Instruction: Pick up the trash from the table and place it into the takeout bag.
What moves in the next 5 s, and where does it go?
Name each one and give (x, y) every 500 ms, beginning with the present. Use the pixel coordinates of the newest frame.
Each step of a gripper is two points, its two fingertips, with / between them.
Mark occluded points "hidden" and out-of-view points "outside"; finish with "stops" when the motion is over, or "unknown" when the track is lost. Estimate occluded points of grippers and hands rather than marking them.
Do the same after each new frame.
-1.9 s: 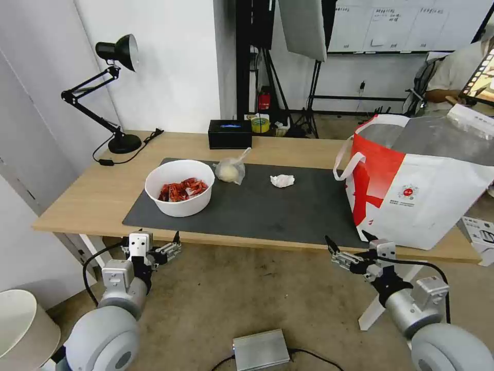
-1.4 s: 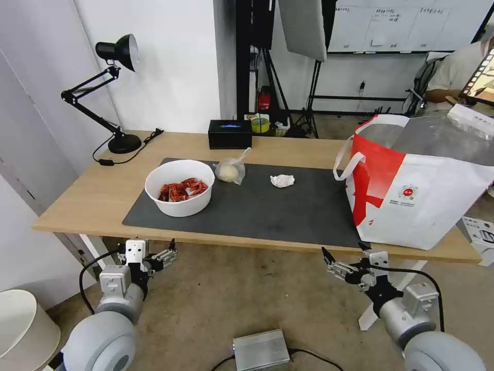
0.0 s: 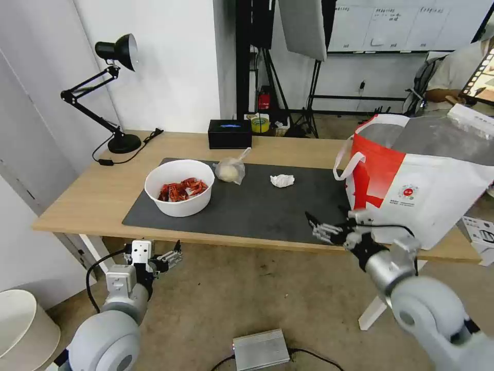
crumpled white tissue: (283, 181) (283, 181) (283, 181) (283, 181) (283, 181) (283, 181) (283, 180) (285, 171) (307, 143) (360, 112) (407, 115)
robot's left gripper: (142, 240)/(179, 241) (138, 245)/(176, 245) (138, 245)/(176, 245) (138, 247)/(176, 247) (139, 247)/(177, 247) (139, 248)/(177, 248) (139, 250)/(177, 249) (139, 251)/(178, 250) (139, 254)/(178, 253) (141, 256)/(180, 255) (149, 255)/(187, 255)
robot's right gripper: (339, 209)/(307, 216) (320, 181)/(291, 187) (309, 163)/(280, 169) (300, 168)/(273, 174) (300, 172)/(273, 177) (295, 176)/(269, 181) (291, 179)/(273, 182) (284, 178)/(281, 179) (296, 146)/(295, 146) (354, 111)/(353, 111) (410, 115)/(409, 115)

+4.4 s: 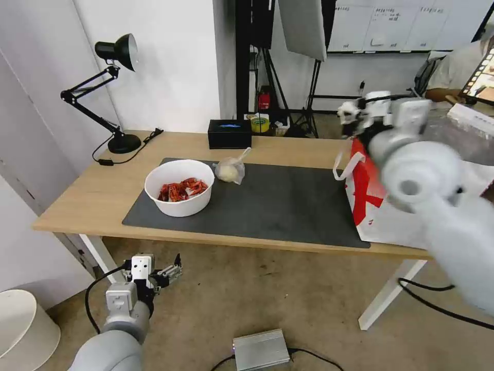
crumpled white tissue: (348, 112) (405, 111) (415, 129) hidden hidden hidden hidden hidden hidden hidden hidden
robot's left gripper: (141, 256)/(179, 255) (148, 255)/(186, 256) (152, 254)/(190, 255) (154, 255)/(191, 257) (152, 257)/(190, 258) (150, 257)/(188, 257) (147, 254)/(185, 254) stops
robot's right gripper: (342, 115)/(341, 116) (399, 112)/(397, 112) (414, 133)/(412, 132) (424, 137)/(399, 135) (438, 136)/(393, 133) (396, 102)/(356, 102) (359, 159)/(322, 168) (357, 218)/(321, 225) (361, 243)/(325, 248) (358, 253)/(322, 259) (327, 225)/(295, 235)

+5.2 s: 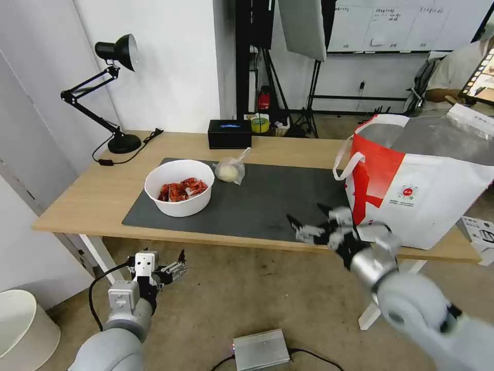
bun in clear plastic bag: (230, 170) (230, 170) (230, 170) (230, 170) (230, 170) (228, 171) (229, 171) (233, 170) (241, 161) (261, 159) (294, 161)
robot's left gripper: (146, 251)/(184, 251) (144, 253)/(182, 253) (144, 255)/(182, 254) (144, 256)/(182, 255) (146, 256)/(184, 255) (147, 257)/(185, 256) (148, 259)/(186, 258) (148, 258)/(186, 257) (148, 258)/(186, 257) (149, 259)/(187, 258) (144, 266)/(183, 264)
robot's right gripper: (318, 205)/(288, 217) (292, 162)/(266, 171) (262, 149)/(237, 154) (250, 146)/(226, 154) (243, 152)/(221, 161) (241, 160)/(219, 170) (242, 165)/(220, 175) (239, 168)/(226, 173) (239, 164)/(237, 164) (261, 157)/(260, 157) (288, 162)/(286, 162)

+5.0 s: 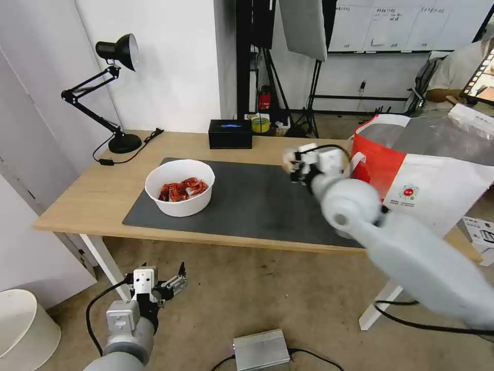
bun in clear plastic bag: (296, 161) (338, 158) (381, 138) (413, 124) (419, 127) (414, 135) hidden hidden hidden hidden hidden
robot's left gripper: (144, 265)/(183, 264) (153, 265)/(192, 265) (161, 263)/(200, 264) (163, 262)/(202, 263) (165, 262)/(204, 263) (165, 262)/(203, 264) (167, 262)/(205, 264) (166, 261)/(204, 263) (160, 258)/(199, 259) (155, 255)/(193, 255) (145, 245)/(183, 247)
robot's right gripper: (293, 161)/(292, 162) (339, 162)/(337, 163) (380, 142)/(378, 142) (414, 122)/(412, 122) (433, 121)/(431, 121) (421, 137)/(410, 137) (430, 138)/(395, 138) (417, 113)/(375, 112) (365, 154)/(325, 163) (354, 212)/(317, 223) (360, 236)/(323, 247)

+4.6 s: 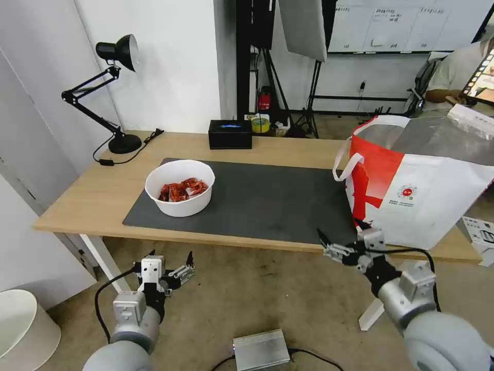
robot's left gripper: (154, 254)/(193, 255) (144, 244)/(182, 246) (141, 241)/(177, 244) (140, 240)/(176, 242) (137, 235)/(174, 236) (112, 213)/(150, 211) (106, 190)/(139, 186) (119, 180)/(149, 177) (131, 186)/(159, 184) (136, 187)/(164, 185) (143, 189)/(158, 188)
robot's right gripper: (354, 215)/(317, 226) (361, 238)/(324, 248) (366, 249)/(328, 257) (366, 255)/(328, 262) stops

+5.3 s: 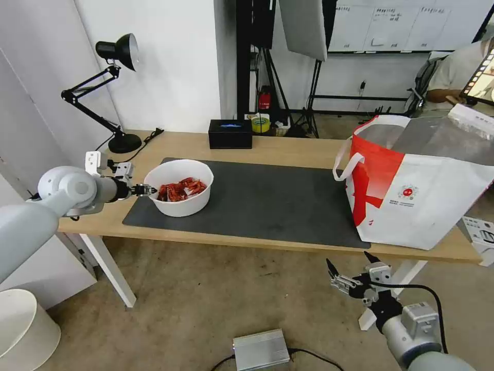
white bowl of crayfish shells: (179, 188) (179, 190) (181, 191) (185, 189) (201, 178) (231, 153) (269, 128) (317, 107) (347, 97) (376, 95) (393, 98)
robot's left gripper: (146, 190)/(155, 190) (150, 191)/(154, 192) (151, 189)/(151, 189) (157, 178)/(157, 178) (170, 162)/(170, 162) (194, 139)/(194, 139) (240, 103)/(240, 103) (283, 85)/(283, 85) (308, 76)/(308, 76) (336, 70)/(336, 70) (353, 77)/(353, 77)

